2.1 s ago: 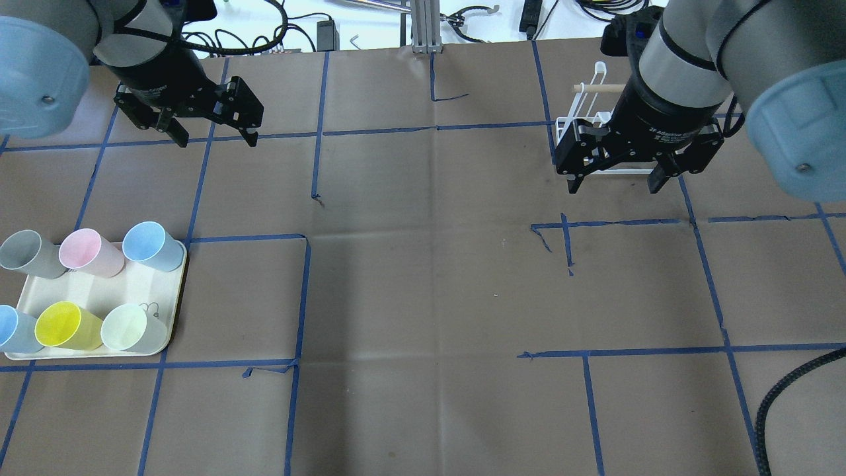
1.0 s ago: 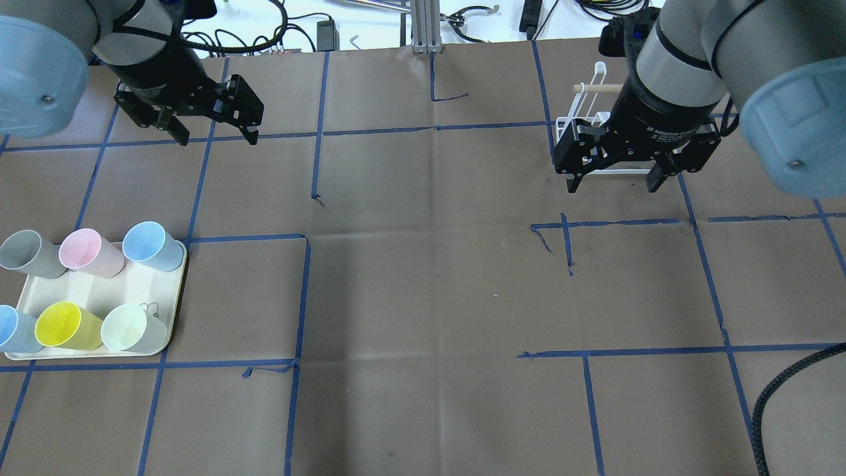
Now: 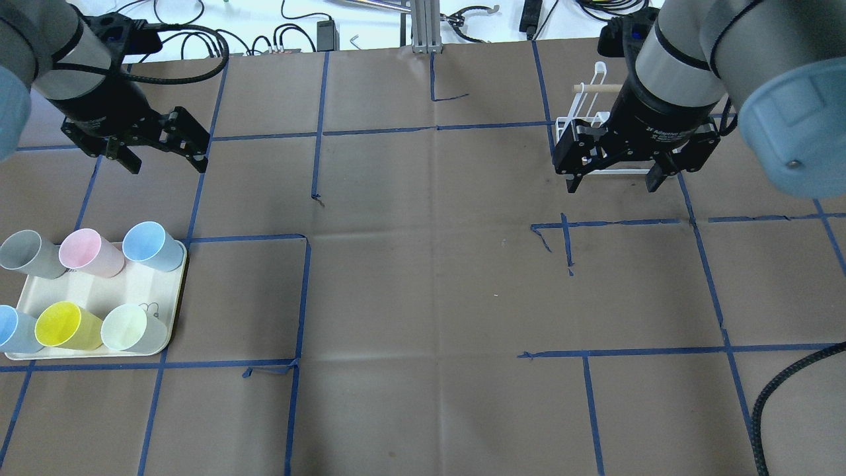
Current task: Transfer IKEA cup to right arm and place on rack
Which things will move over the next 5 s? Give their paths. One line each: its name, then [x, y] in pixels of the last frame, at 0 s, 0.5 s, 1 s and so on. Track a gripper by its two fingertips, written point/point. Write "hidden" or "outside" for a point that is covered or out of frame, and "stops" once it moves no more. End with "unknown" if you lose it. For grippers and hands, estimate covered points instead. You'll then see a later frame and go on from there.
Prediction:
light blue cup: [153, 247] [153, 247] [153, 247] [153, 247] [153, 247] [153, 247] [153, 247] [141, 234] [122, 214] [76, 159] [131, 114]
robot's left gripper: [141, 169]/[201, 168] [74, 188]/[133, 183] [88, 204]/[143, 200] [121, 228]/[171, 227] [140, 242]/[186, 241] [140, 249]/[185, 247] [147, 247]/[175, 246] [159, 240]/[160, 240] [133, 206]/[134, 206] [88, 146]/[89, 146] [126, 89]/[127, 89]
robot's right gripper: [572, 187]/[644, 187] [570, 188]/[641, 188] [569, 187]/[641, 187] [569, 187]/[640, 188] [569, 187]/[640, 187] [568, 188]/[639, 189] [566, 193]/[636, 194] [564, 187]/[633, 190] [540, 149]/[603, 167] [503, 111]/[557, 141] [479, 88]/[524, 126]

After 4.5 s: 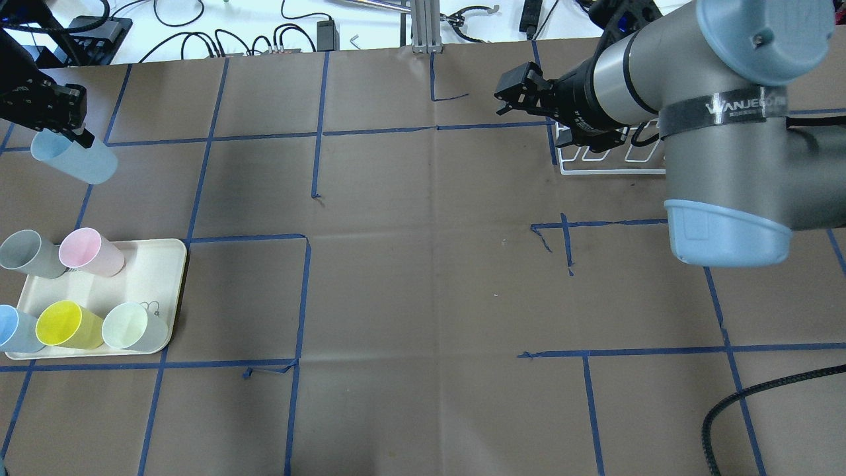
light blue cup: [74, 156] [134, 112] [193, 68] [253, 23] [321, 54] [369, 61] [404, 75] [410, 84] stops
robot's left gripper: [88, 144]/[89, 144] [128, 86]/[129, 86] [189, 28]/[190, 28] [251, 20]/[252, 21] [322, 67]/[323, 68] [370, 77]/[371, 78] [405, 92]/[406, 92] [410, 104]/[411, 105] stops
robot's right gripper: [502, 109]/[555, 140] [478, 89]/[523, 127] [483, 74]/[511, 126] [497, 58]/[502, 123] [494, 66]/[493, 131] [468, 84]/[469, 149] [452, 75]/[455, 139] [443, 61]/[448, 125] [440, 59]/[445, 121] [433, 56]/[439, 117] [426, 52]/[433, 113]

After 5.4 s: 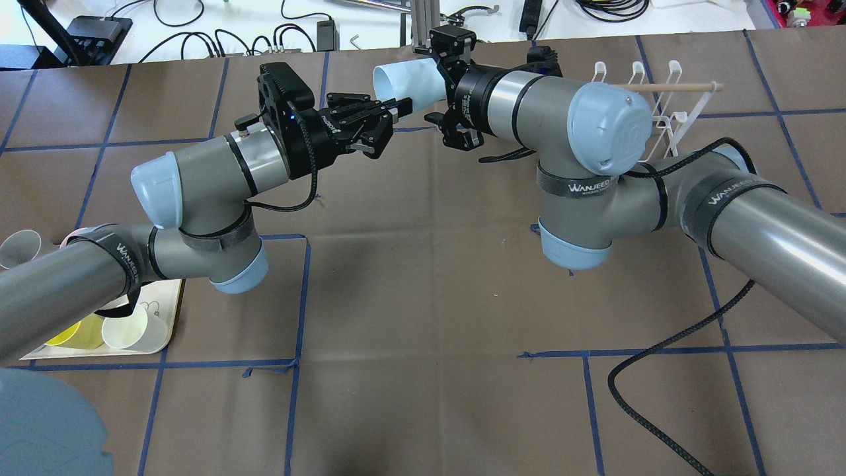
light blue cup: [410, 86] [408, 85] [407, 85] [407, 83] [407, 83] [412, 81] [461, 61] [512, 47] [556, 31] [595, 17] [613, 26]
robot's left gripper: [409, 103]/[410, 103] [408, 102]/[409, 103] [408, 101]/[409, 102] [407, 99]/[410, 102] [399, 90]/[414, 103] [383, 84]/[411, 107] [321, 70]/[352, 94] [260, 34]/[297, 44] [223, 8]/[270, 1] [206, 55]/[258, 38] [199, 129]/[258, 116]
robot's right gripper: [422, 52]/[429, 113] [419, 55]/[427, 113] [417, 60]/[423, 107] [417, 61]/[422, 104] [417, 59]/[423, 103] [421, 57]/[426, 100] [478, 31]/[481, 74] [514, 21]/[533, 53] [557, 6]/[590, 18] outside [605, 12]/[641, 13]

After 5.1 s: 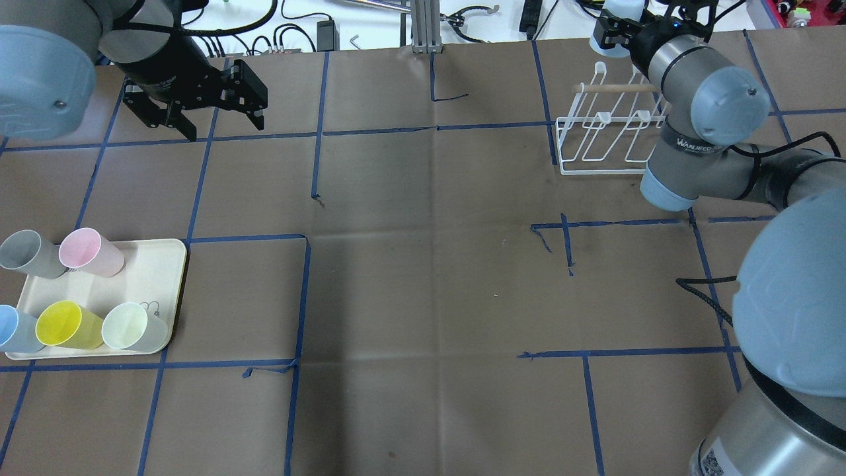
light blue cup: [616, 28] [611, 38] [603, 57] [593, 81] [595, 86] [595, 84] [596, 82] [596, 82] hidden [596, 82] [596, 82]
pale white cup: [133, 329] [133, 329] [133, 329] [133, 329] [133, 329] [133, 329] [133, 329] [133, 329] [130, 326] [121, 302] [113, 227]
robot's left gripper: [198, 136]/[259, 125] [167, 152]/[230, 147] [81, 207]/[143, 201] [62, 280]/[120, 274] [72, 293]/[127, 287] [104, 301]/[155, 297] [126, 321]/[175, 317] [126, 336]/[175, 333] [135, 333]/[163, 332] [130, 309]/[131, 309] [79, 246]/[80, 246]
robot's right gripper: [605, 15]/[640, 15] [599, 28]/[634, 28] [595, 42]/[629, 43] [589, 43]/[636, 44] [587, 28]/[636, 29] outside outside [513, 0]/[565, 21] [498, 13]/[536, 54] [490, 27]/[505, 87] [480, 35]/[485, 97]

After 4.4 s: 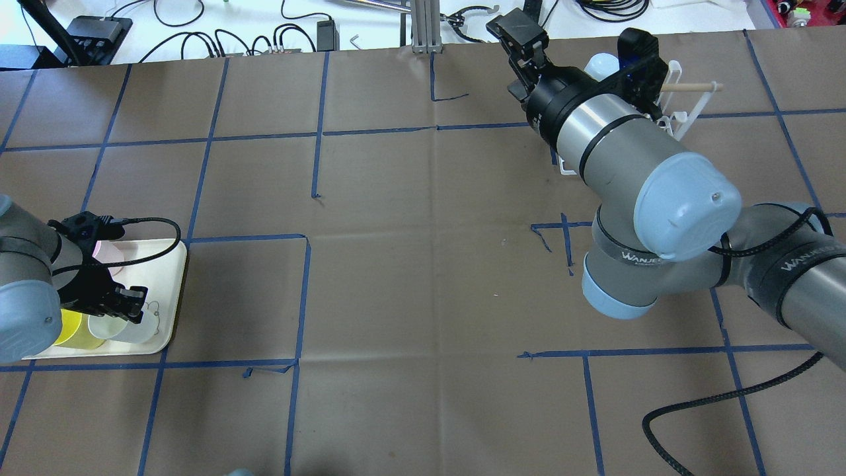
pale white cup: [123, 320] [115, 245] [107, 169] [112, 103] [182, 81] [252, 58] [319, 39] [350, 65] [378, 89] [379, 96] [379, 100]
robot's left gripper: [137, 318]/[140, 318] [93, 264]/[95, 264] [55, 177]/[57, 177] [122, 90]/[124, 90] [191, 25]/[192, 25] [260, 11]/[260, 12] [317, 60]/[318, 61] [351, 98]/[351, 99] [375, 113]/[376, 114] [377, 122]/[378, 123] [377, 122]/[377, 123]
robot's right gripper: [495, 24]/[513, 81] [480, 32]/[487, 95] [481, 43]/[484, 104] [483, 44]/[485, 105] [485, 44]/[487, 105] [485, 44]/[485, 106] [482, 42]/[480, 106] [472, 52]/[472, 114] [451, 69]/[455, 129] [435, 68]/[439, 130] [405, 66]/[411, 126]

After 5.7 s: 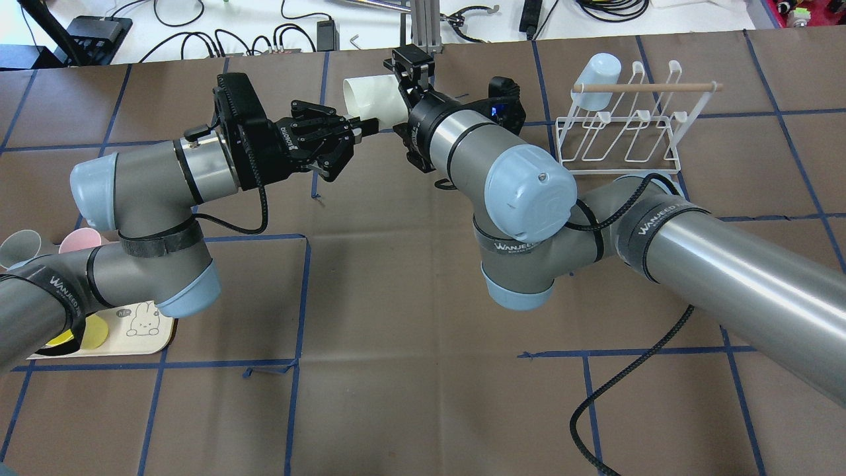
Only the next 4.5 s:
pale white cup: [379, 100] [379, 100] [378, 100] [377, 99] [377, 99] [377, 99] [409, 82] [453, 63] [524, 41] [612, 31]
robot's left gripper: [377, 122]/[377, 123] [377, 122]/[377, 123] [376, 122]/[377, 123] [376, 122]/[377, 123] [368, 113]/[382, 132] [340, 101]/[367, 133] [270, 82]/[298, 107] [225, 41]/[259, 44] [216, 68]/[264, 61] [191, 107]/[249, 101]
robot's right gripper: [392, 64]/[399, 123] [390, 64]/[396, 123] [389, 66]/[395, 121] [386, 71]/[391, 115] [386, 71]/[391, 114] [386, 70]/[391, 113] [402, 60]/[406, 103] [457, 30]/[468, 71] [525, 7]/[547, 38] outside/[639, 16]

